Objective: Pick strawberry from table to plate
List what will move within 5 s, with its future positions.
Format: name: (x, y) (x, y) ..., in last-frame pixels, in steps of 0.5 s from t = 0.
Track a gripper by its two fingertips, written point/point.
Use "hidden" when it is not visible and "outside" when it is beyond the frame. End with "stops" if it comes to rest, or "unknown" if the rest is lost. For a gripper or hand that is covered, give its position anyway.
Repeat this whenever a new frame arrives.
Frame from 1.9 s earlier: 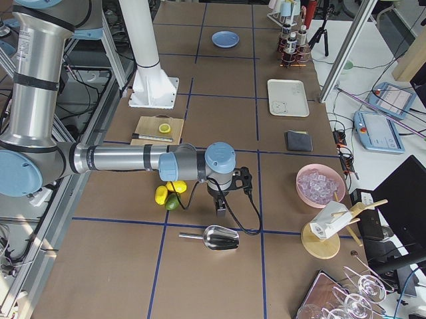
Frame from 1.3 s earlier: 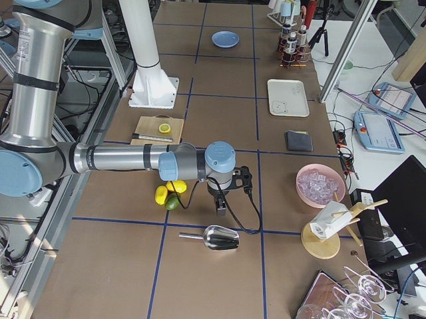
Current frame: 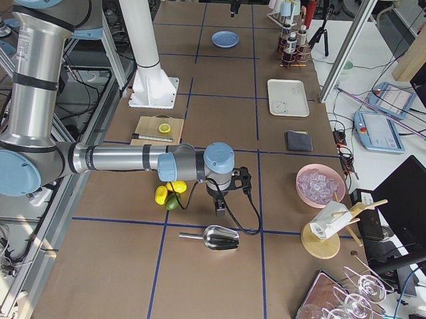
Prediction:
blue plate: (225, 39) (225, 39) (225, 40) (224, 40) (223, 42) (223, 51) (223, 60) (223, 71) (222, 88) (222, 92) (223, 93)
robot's left gripper: (236, 12)/(232, 15) (235, 25)/(230, 29) (233, 30)/(228, 34) (230, 34)/(226, 37) (227, 37)/(226, 37) (228, 36)/(228, 37) (227, 48)/(227, 48) (220, 72)/(220, 72) (220, 82)/(220, 83) stops

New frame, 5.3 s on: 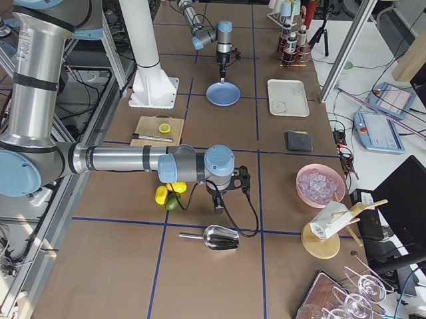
red strawberry: hidden hidden hidden hidden hidden hidden hidden (223, 127) (223, 97) (223, 92) (223, 92)
robot's left gripper: (221, 84)/(221, 84) (221, 77)/(221, 80) (220, 73)/(220, 74) (219, 68)/(220, 70) (219, 68)/(220, 70) stops
robot's right gripper: (215, 185)/(217, 207) (216, 179)/(217, 200) (217, 170)/(218, 188) (216, 164)/(215, 181) (219, 167)/(219, 182) (218, 175)/(218, 182) (220, 159)/(219, 164) (225, 116)/(223, 121) (226, 91)/(224, 95) stops

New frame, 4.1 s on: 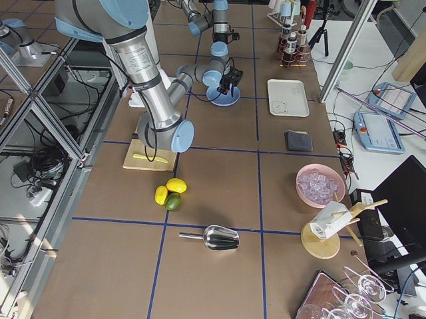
robot's left gripper: (219, 67)/(222, 68) (219, 66)/(222, 68) (220, 66)/(223, 67) (220, 66)/(223, 67) (222, 64)/(225, 66) (226, 56)/(227, 58) (233, 38)/(230, 42) (238, 15)/(232, 20) (234, 3)/(229, 7) outside/(228, 2) outside
robot's right gripper: (227, 90)/(225, 94) (226, 91)/(224, 94) (224, 92)/(222, 95) (224, 91)/(220, 97) (227, 84)/(220, 95) (226, 105)/(220, 118) (221, 148)/(220, 164) (217, 190)/(220, 211) (212, 212)/(216, 235) (213, 211)/(217, 235) (219, 210)/(223, 234)

